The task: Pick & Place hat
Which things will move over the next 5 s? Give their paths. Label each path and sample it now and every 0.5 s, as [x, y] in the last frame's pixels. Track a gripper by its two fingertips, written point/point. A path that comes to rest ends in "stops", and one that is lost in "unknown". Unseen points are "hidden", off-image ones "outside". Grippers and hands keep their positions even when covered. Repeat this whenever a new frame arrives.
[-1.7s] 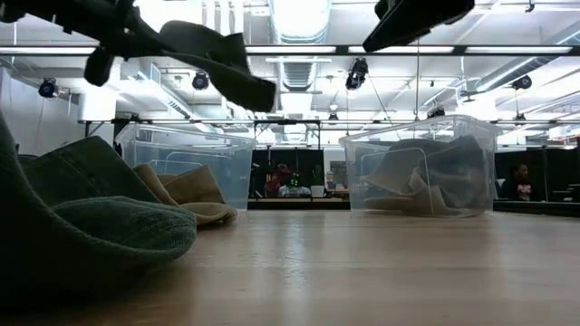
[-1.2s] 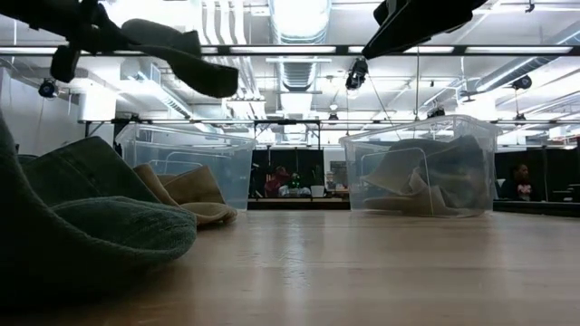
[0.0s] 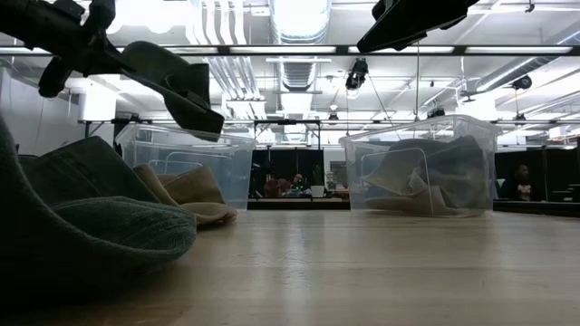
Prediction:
dark green cap: [174, 89] [176, 76] [178, 66] [181, 58] [185, 50] [201, 86] [211, 118] [213, 135] [212, 143] [209, 145] [205, 147]
robot's left gripper: [136, 69]/[137, 68] [135, 57]/[135, 56] [139, 52]/[139, 52] [140, 48]/[140, 47] [148, 38]/[148, 37] [168, 70]/[168, 69] [171, 90]/[172, 90] [169, 99]/[175, 95] [161, 95]/[171, 88] [146, 68]/[154, 58] [161, 64]/[168, 52]
robot's right gripper: [368, 42]/[362, 47] [356, 32]/[352, 36] [323, 19]/[320, 20] [324, 25]/[322, 25] [324, 24]/[322, 25] [328, 31]/[325, 31] [335, 46]/[331, 46] [336, 49]/[333, 50] stops

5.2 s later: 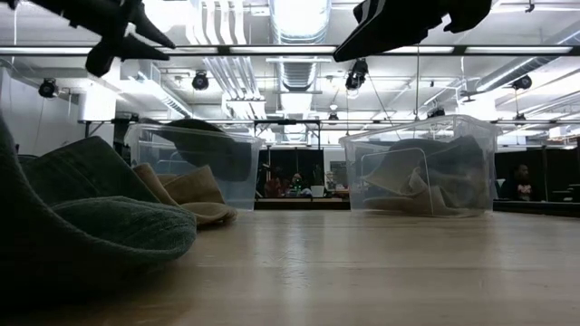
dark green cap: [204, 148] [204, 148] [204, 148] [203, 159] [201, 174] stops
robot's left gripper: [173, 61]/[178, 53] [187, 65]/[187, 65] [178, 108]/[178, 108] [179, 146]/[179, 146] [179, 150]/[179, 150] [180, 91]/[180, 91] [173, 76]/[173, 76] [153, 122]/[155, 119] [119, 98]/[119, 84] [48, 80]/[41, 57] outside
robot's right gripper: [339, 56]/[336, 57] [340, 61]/[337, 62] [350, 80]/[346, 80] [350, 82]/[347, 82] [350, 82]/[347, 82] [353, 87]/[349, 87] [353, 87]/[349, 87] [353, 88]/[350, 88] [354, 89]/[351, 89] [352, 88]/[349, 88] [355, 93]/[351, 93]

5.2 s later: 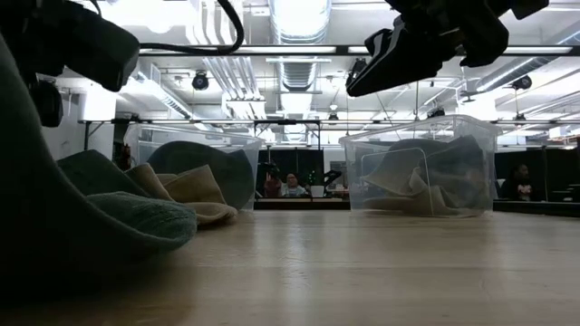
dark green cap: [72, 205] [72, 207] [72, 207] [74, 211] [99, 179] [154, 83] [193, 62] [198, 56] [192, 83] [198, 113] [199, 141]
robot's left gripper: outside outside outside outside outside [107, 47]/[107, 45] [174, 37]/[174, 37] [181, 33]/[182, 33] [180, 57]/[180, 57] [190, 86]/[190, 86] [194, 110]/[195, 110]

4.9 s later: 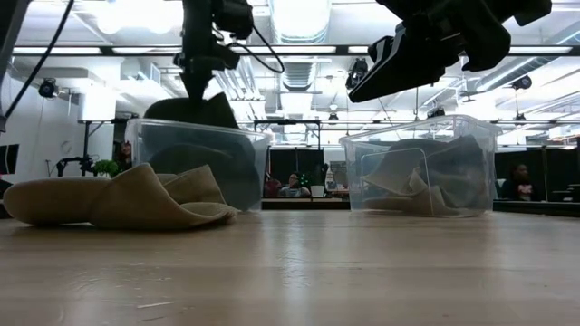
dark green cap: [199, 138] [199, 154] [200, 160] stops
robot's left gripper: [194, 106]/[195, 106] [196, 124]/[196, 124] [181, 120]/[185, 121] [182, 70]/[189, 62] [186, 20]/[189, 3] [133, 74]/[132, 56] [101, 98]/[97, 77] [81, 121]/[73, 104] [77, 141]/[67, 132] [66, 164]/[51, 161] [66, 185]/[51, 187]

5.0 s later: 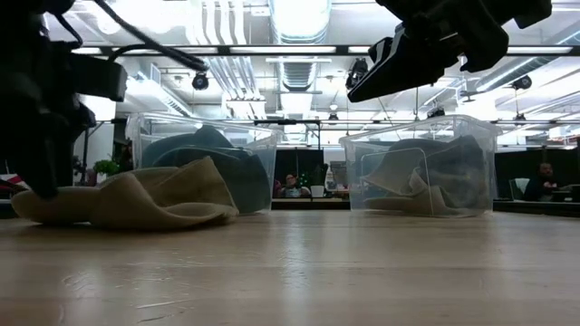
tan cap: [131, 198] [154, 182] [176, 165] [203, 154] [252, 203] [255, 200] [255, 200] [255, 200] [274, 170] [317, 116] [341, 29]
robot's left gripper: [66, 185]/[51, 187] [97, 164]/[97, 164] [161, 97]/[161, 95] [184, 74]/[184, 74] [218, 57]/[218, 57] [167, 110]/[167, 109] [163, 160]/[173, 146] [176, 176]/[187, 161] [195, 187]/[196, 186] [231, 107]/[232, 106] [266, 42]/[267, 42]
robot's right gripper: [353, 97]/[350, 98] [353, 97]/[350, 98] [353, 98]/[350, 98] [354, 99]/[351, 99] [361, 64]/[358, 65] [369, 57]/[366, 59] [377, 74]/[374, 76] [380, 81]/[377, 83] [380, 81]/[377, 83] [384, 28]/[380, 32] outside

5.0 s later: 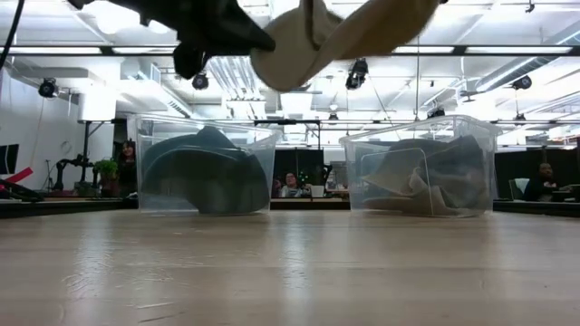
tan cap: [341, 29] [317, 0] [295, 0] [295, 0] [297, 0] [301, 0] [353, 0] [367, 0] hidden hidden hidden
robot's left gripper: [266, 42]/[267, 42] [256, 6]/[256, 5] outside outside outside outside [248, 5]/outside [248, 8]/outside outside outside outside

